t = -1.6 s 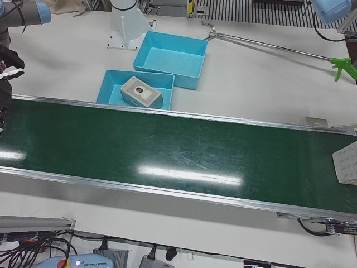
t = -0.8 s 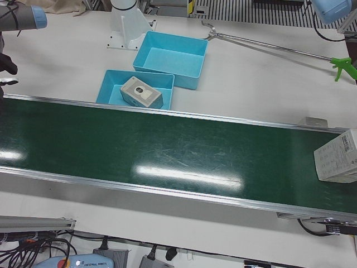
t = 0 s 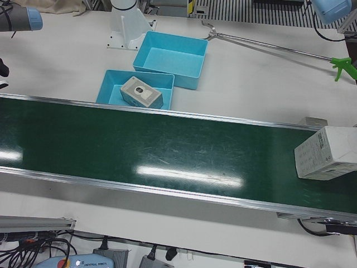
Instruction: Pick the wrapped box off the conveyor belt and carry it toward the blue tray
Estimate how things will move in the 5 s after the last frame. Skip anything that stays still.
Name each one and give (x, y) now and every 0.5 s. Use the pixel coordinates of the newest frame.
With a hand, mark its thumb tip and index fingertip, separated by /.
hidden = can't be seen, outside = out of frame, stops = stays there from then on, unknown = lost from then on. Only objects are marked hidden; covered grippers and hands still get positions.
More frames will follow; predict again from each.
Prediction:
white plastic-wrapped box: (328, 153) (314, 151) (300, 149) (287, 148) (273, 146) (258, 145) (244, 143) (230, 141) (216, 139) (203, 138) (190, 136)
five-fingered robot hand: (8, 85)/(0, 133) (7, 84)/(0, 132) (6, 83)/(0, 132) (6, 82)/(0, 132) (8, 81)/(0, 131) (9, 80)/(0, 131) (11, 79)/(0, 131) (14, 78)/(0, 131) (18, 77)/(3, 131) (23, 76)/(8, 132) (28, 79)/(14, 132)

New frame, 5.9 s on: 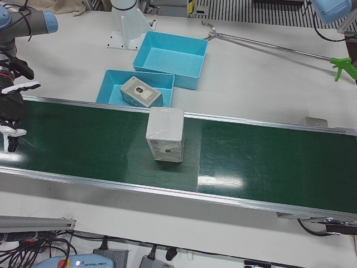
white plastic-wrapped box: (166, 134) (153, 132) (141, 131) (129, 129) (117, 128) (105, 127) (93, 125) (79, 124) (65, 122) (53, 118) (47, 107)
five-fingered robot hand: (40, 85)/(26, 132) (39, 84)/(24, 136) (38, 82)/(22, 140) (37, 81)/(20, 144) (39, 83)/(23, 144) (41, 84)/(25, 145) (43, 86)/(28, 145) (48, 88)/(32, 148) (52, 89)/(35, 150) (52, 89)/(38, 147) (50, 87)/(44, 133)

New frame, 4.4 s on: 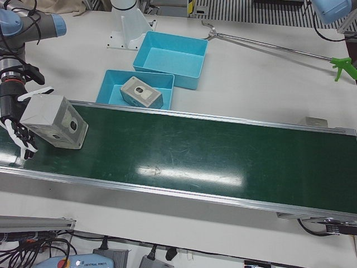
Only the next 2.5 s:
white plastic-wrapped box: (55, 121) (48, 110) (42, 99) (46, 86) (70, 69) (90, 54)
five-fingered robot hand: (53, 90)/(37, 151) (51, 88)/(43, 137) (48, 86)/(48, 124) (54, 81)/(59, 108) (74, 69)/(79, 89) (92, 59)/(96, 73)

